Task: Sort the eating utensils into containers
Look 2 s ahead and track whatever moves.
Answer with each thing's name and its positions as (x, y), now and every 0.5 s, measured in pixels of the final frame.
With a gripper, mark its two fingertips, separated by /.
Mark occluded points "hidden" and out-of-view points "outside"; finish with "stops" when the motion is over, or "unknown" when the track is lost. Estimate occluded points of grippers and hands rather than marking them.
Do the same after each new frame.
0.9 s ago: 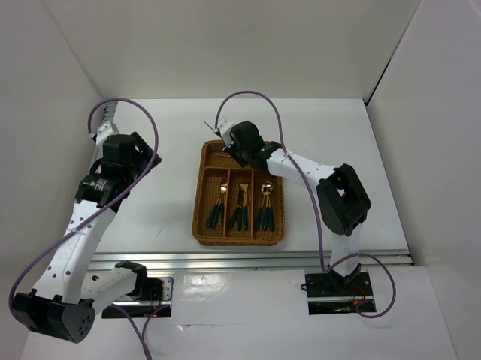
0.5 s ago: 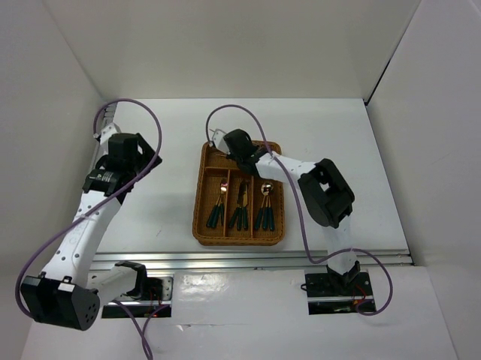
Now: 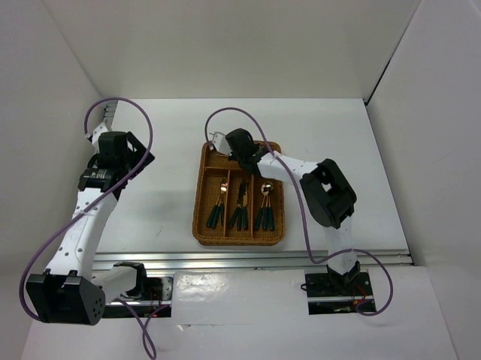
thin copper chopstick: (237, 142) (240, 142) (245, 145) (237, 155) (232, 164)
robot's right gripper: (252, 148)/(252, 148) (250, 149)/(250, 148) (252, 152)/(252, 150) (249, 143)/(255, 134) (240, 145)/(244, 140)

